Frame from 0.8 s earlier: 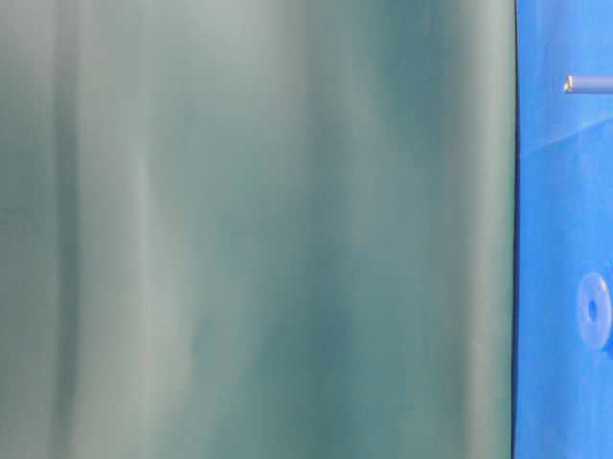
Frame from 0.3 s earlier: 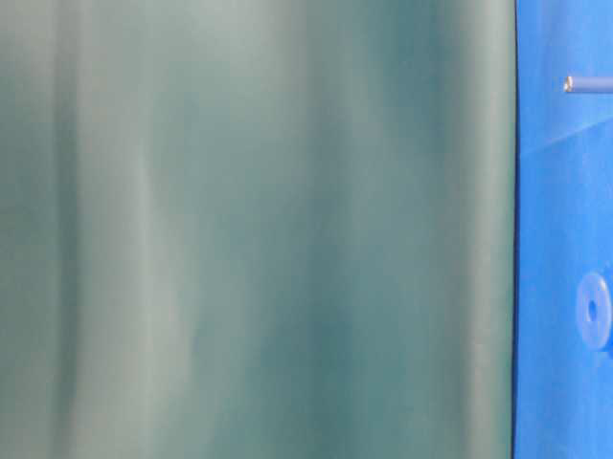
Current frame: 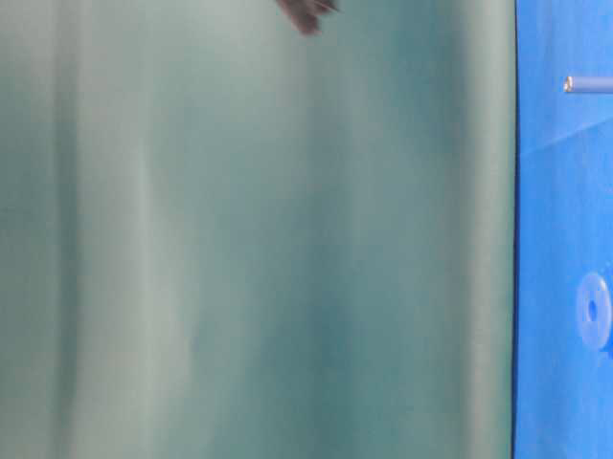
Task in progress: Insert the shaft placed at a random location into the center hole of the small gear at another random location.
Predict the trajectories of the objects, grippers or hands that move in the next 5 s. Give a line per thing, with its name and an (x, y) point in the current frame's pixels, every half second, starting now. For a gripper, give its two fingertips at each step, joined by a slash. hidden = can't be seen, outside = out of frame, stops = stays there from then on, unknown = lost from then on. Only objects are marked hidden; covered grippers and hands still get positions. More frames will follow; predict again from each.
light blue cylindrical shaft: (598, 84) (598, 84) (598, 84) (598, 84) (559, 88) (498, 91) (476, 141) (482, 270) (535, 301) (553, 318) (527, 317)
black robot gripper: (330, 11)/(311, 32) (514, 73)/(479, 74) (595, 103)/(554, 98) (591, 101)/(569, 99) (535, 102)/(526, 102) (469, 105)/(463, 103) (447, 154)/(442, 150) (452, 285)/(448, 279) (505, 321)/(501, 314) (523, 340)/(518, 333) (498, 338)/(493, 331)

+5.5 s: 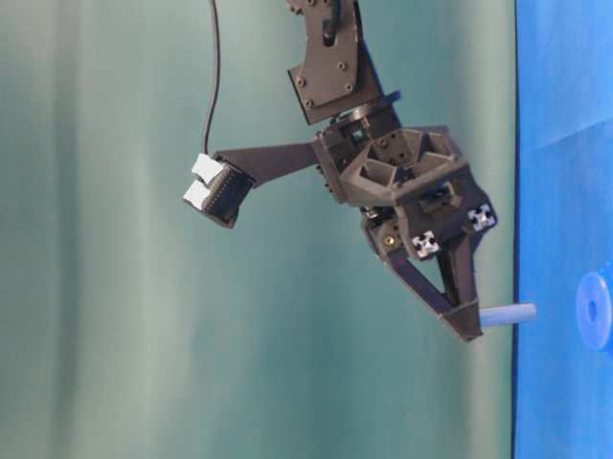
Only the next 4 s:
light blue cylindrical shaft: (503, 316) (578, 313) (586, 312) (600, 311) (608, 309) stops
black robot gripper: (473, 337)/(469, 330) (550, 335)/(545, 328) (559, 333)/(553, 327) (575, 329)/(569, 324) (587, 326)/(581, 320) (596, 330)/(575, 315) (548, 337)/(520, 314) (444, 331)/(422, 311) (442, 302)/(421, 285)

